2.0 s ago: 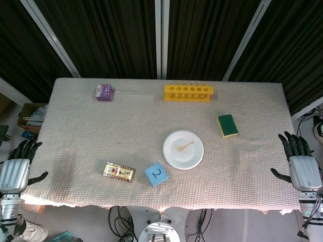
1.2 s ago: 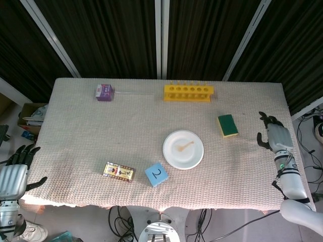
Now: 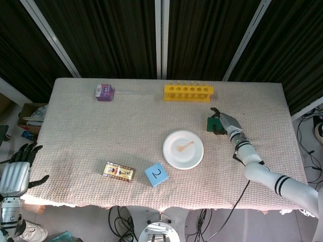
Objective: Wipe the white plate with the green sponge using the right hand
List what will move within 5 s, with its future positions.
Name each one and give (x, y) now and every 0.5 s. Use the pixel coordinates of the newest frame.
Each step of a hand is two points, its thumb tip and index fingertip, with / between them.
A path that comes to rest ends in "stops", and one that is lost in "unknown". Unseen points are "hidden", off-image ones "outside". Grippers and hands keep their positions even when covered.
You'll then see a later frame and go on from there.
green and yellow sponge: (218, 125) (217, 126) (217, 126) (217, 126) (217, 125) (213, 125) (187, 134) (173, 149) (175, 147) (184, 144) (185, 145)
left robot hand: (49, 175)/(42, 146) (47, 177)/(39, 148) (46, 179)/(38, 149) (45, 180)/(37, 151) (44, 181)/(36, 152) (45, 181)/(37, 152) (48, 180)/(41, 151) (47, 183)/(39, 154) stops
right robot hand: (214, 125)/(211, 108) (212, 135)/(209, 104) (221, 138)/(217, 108) (216, 136)/(212, 112) (213, 133)/(209, 113) (210, 133)/(205, 114) (183, 142)/(179, 125) (171, 158)/(165, 140) (173, 155)/(167, 138) (182, 152)/(177, 135) (182, 153)/(177, 136)

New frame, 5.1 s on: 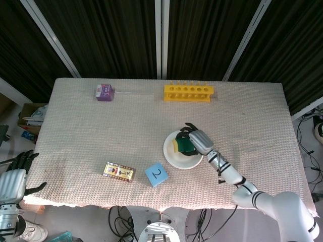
green and yellow sponge: (185, 145) (189, 142) (181, 146) (168, 148) (178, 147) (184, 149) (170, 148) (173, 146) (190, 137) (197, 122) (193, 120)
white plate: (183, 150) (183, 150) (183, 150) (184, 150) (184, 150) (184, 150) (184, 150) (187, 150) (195, 149) stops
right robot hand: (182, 153)/(177, 136) (187, 150)/(182, 134) (179, 153)/(173, 137) (166, 156)/(160, 139) (176, 155)/(171, 139) (181, 156)/(176, 141) (168, 156)/(162, 140) (171, 154)/(166, 138) (187, 145)/(182, 129) (195, 130)/(189, 113) (199, 131)/(192, 106)

